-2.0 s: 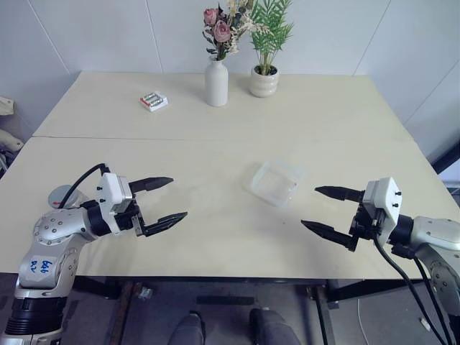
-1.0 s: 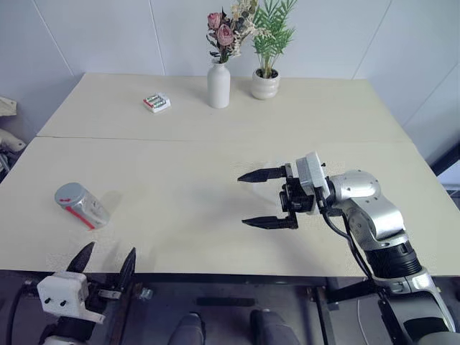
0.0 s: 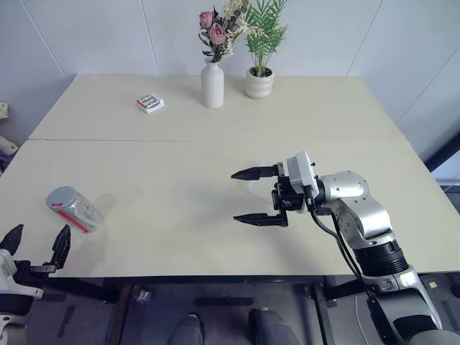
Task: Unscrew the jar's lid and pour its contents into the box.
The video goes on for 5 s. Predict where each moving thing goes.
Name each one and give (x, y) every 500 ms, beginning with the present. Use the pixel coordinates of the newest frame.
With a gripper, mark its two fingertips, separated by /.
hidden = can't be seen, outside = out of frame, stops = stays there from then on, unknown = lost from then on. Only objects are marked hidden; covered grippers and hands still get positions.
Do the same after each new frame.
silver can-shaped jar: (76, 210) (76, 210) (76, 210) (96, 205) (151, 194) (196, 194) (216, 192) (222, 190) stops
gray lid with red mark: (62, 198) (62, 198) (62, 198) (84, 193) (145, 179) (193, 178) (215, 176) (221, 175) stops
left gripper: (23, 224)/(68, 224) (44, 204)/(84, 206) (50, 205)/(90, 203) (82, 199)/(110, 198) (144, 183)/(166, 192) (193, 181)/(210, 196) (213, 179)/(228, 196) (220, 177)/(233, 195) stops
right gripper: (231, 177)/(233, 218) (230, 173)/(231, 214) (231, 172)/(230, 213) (230, 165)/(228, 207) (228, 152)/(222, 193) (229, 143)/(215, 181) (225, 148)/(208, 181) (221, 158)/(204, 187) (221, 160)/(206, 185) (218, 158)/(204, 180) (218, 159)/(206, 181)

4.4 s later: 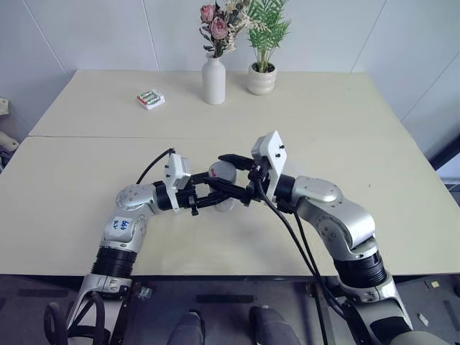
silver can-shaped jar: (224, 189) (224, 189) (224, 190) (226, 195) (227, 200) (227, 199) (228, 197) stops
gray lid with red mark: (222, 172) (223, 173) (223, 174) (226, 180) (228, 185) (228, 184) (228, 181) (228, 178) stops
left gripper: (221, 175)/(234, 194) (221, 176)/(234, 195) (221, 177)/(234, 195) (226, 181)/(237, 203) (229, 185)/(238, 209) (229, 185)/(238, 209) (227, 182)/(237, 206) (226, 180)/(238, 203) (228, 179)/(240, 201) stops
right gripper: (218, 157)/(203, 180) (218, 159)/(206, 181) (218, 160)/(208, 181) (216, 167)/(214, 191) (209, 175)/(215, 206) (206, 173)/(212, 209) (206, 165)/(207, 201) (206, 157)/(201, 193) (210, 154)/(203, 187) (219, 153)/(214, 186) (250, 150)/(242, 178)

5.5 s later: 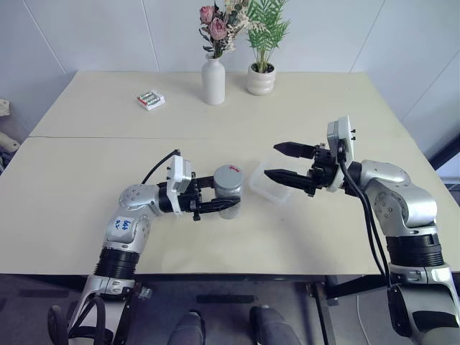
gray lid with red mark: (229, 177) (229, 178) (228, 179) (228, 178) (227, 178) (226, 178) (226, 179) (226, 180) (226, 180) (226, 178) (241, 168)
right gripper: (273, 147)/(264, 171) (221, 154)/(213, 187) (212, 156)/(204, 188) (218, 156)/(210, 188) (231, 158)/(224, 190) (250, 149)/(241, 177) (236, 155)/(230, 184) (223, 161)/(219, 192) (218, 163)/(213, 193) (215, 164)/(211, 189) (233, 156)/(227, 175)

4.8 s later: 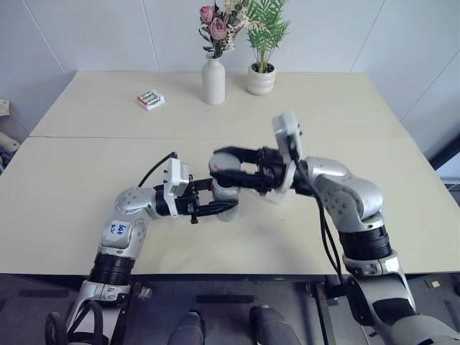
silver can-shaped jar: (226, 196) (226, 194) (226, 193) (226, 193) (224, 184) (229, 163) (236, 145) (247, 142) (285, 111) (279, 138) (277, 138)
gray lid with red mark: (224, 165) (267, 174) (310, 183) (332, 192) (329, 195) (333, 197) (338, 198) stops
left gripper: (226, 182)/(239, 203) (226, 181)/(239, 202) (226, 180)/(239, 201) (226, 180)/(238, 201) (224, 171)/(236, 190) (230, 152)/(240, 169) (238, 135)/(247, 152) (249, 132)/(257, 147) (291, 106)/(295, 96) (289, 142)/(293, 137) (285, 146)/(292, 138)
right gripper: (213, 152)/(210, 173) (261, 162)/(253, 178) (309, 173)/(296, 182) (339, 181)/(318, 187) (329, 163)/(312, 184) (326, 162)/(311, 187) (333, 166)/(317, 193) (364, 171)/(344, 200) (360, 172)/(338, 200) (357, 174)/(332, 198) (350, 174)/(324, 197)

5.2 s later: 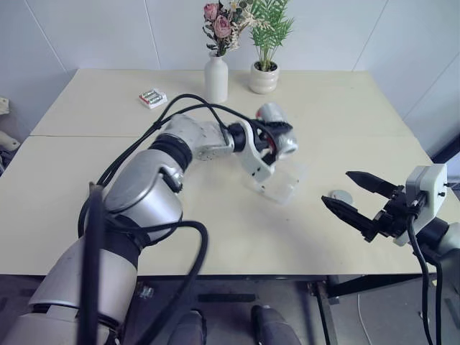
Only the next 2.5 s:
silver can-shaped jar: (277, 131) (193, 116) (133, 144) (114, 154) (108, 156) (108, 157)
gray lid with red mark: (341, 198) (332, 194) hidden hidden hidden (332, 195)
left gripper: (284, 139)/(293, 127) (186, 112)/(205, 116) (123, 138)/(144, 138) (102, 146)/(124, 146) (85, 150)/(116, 150) (92, 183)/(121, 200)
right gripper: (346, 173)/(321, 197) (300, 155)/(286, 188) (279, 158)/(269, 194) (274, 161)/(267, 198) (274, 161)/(267, 198) (284, 164)/(277, 200)

